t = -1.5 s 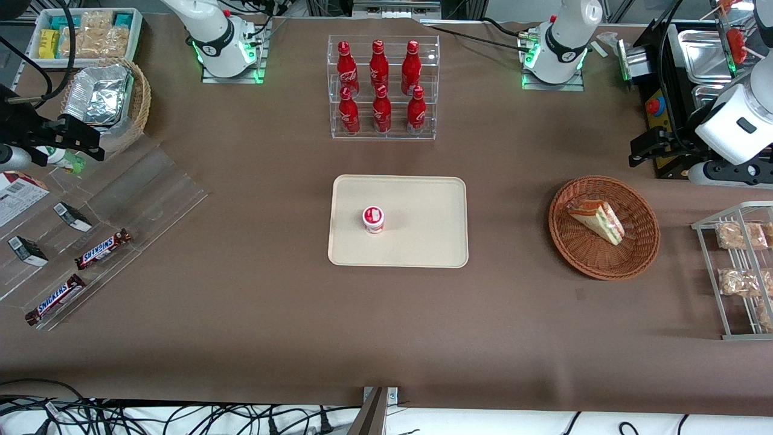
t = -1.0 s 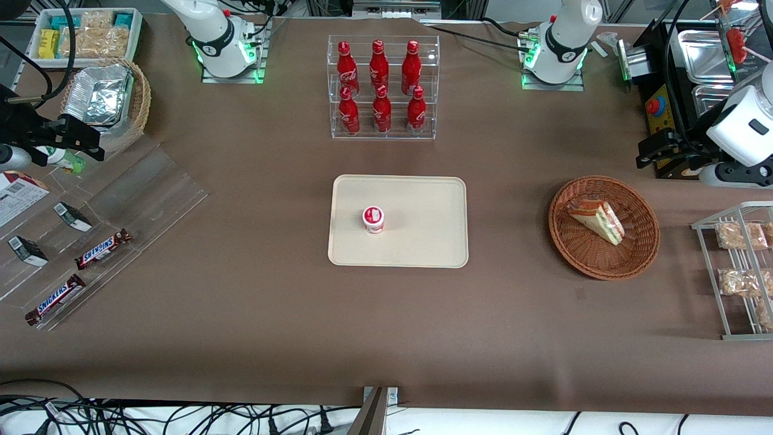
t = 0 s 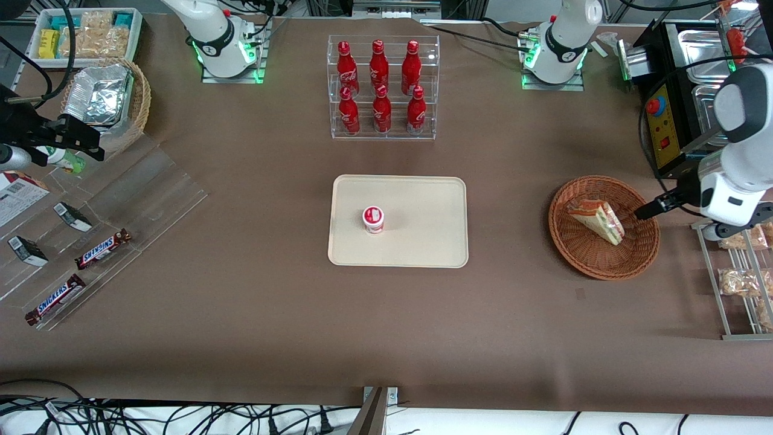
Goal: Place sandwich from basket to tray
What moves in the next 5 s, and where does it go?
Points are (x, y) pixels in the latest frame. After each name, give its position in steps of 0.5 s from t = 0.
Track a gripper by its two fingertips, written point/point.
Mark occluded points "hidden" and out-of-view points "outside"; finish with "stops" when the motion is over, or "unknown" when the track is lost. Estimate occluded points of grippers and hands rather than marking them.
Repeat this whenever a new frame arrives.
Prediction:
wrapped triangular sandwich: (599, 221) (599, 221) (599, 221) (599, 221) (599, 221) (600, 222) (615, 222) (598, 220) (556, 215) (504, 211) (468, 212)
gripper: (639, 215)/(672, 199) (615, 222)/(639, 200) (604, 225)/(624, 202) (587, 229)/(605, 206) (584, 228)/(602, 207) (589, 223)/(597, 214) (607, 217)/(615, 210) (601, 213)/(608, 209) (551, 204)/(557, 202) (496, 190)/(503, 189) (462, 193)/(472, 194)

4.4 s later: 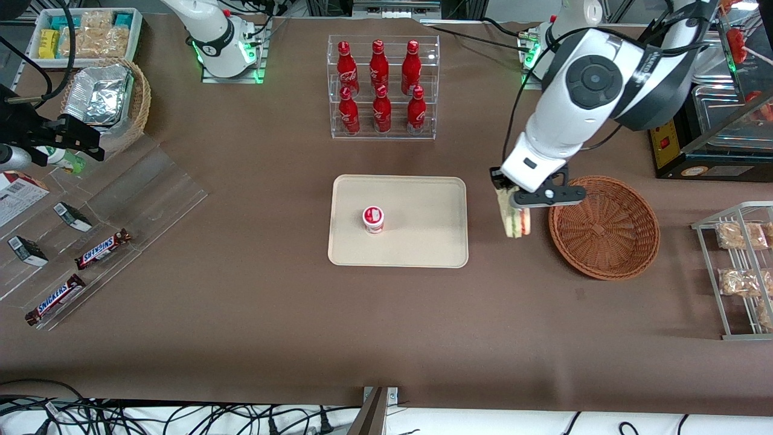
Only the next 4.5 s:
wrapped triangular sandwich: (513, 210) (473, 212) (451, 214) (439, 216) (432, 217) stops
gripper: (506, 191)/(514, 190) (466, 192)/(476, 193) (447, 199)/(456, 200) (433, 205)/(441, 206) (427, 207)/(435, 208) (422, 207)/(442, 210) (439, 218)/(474, 217) (500, 224)/(539, 213) (570, 207)/(612, 200) (624, 181)/(670, 181)

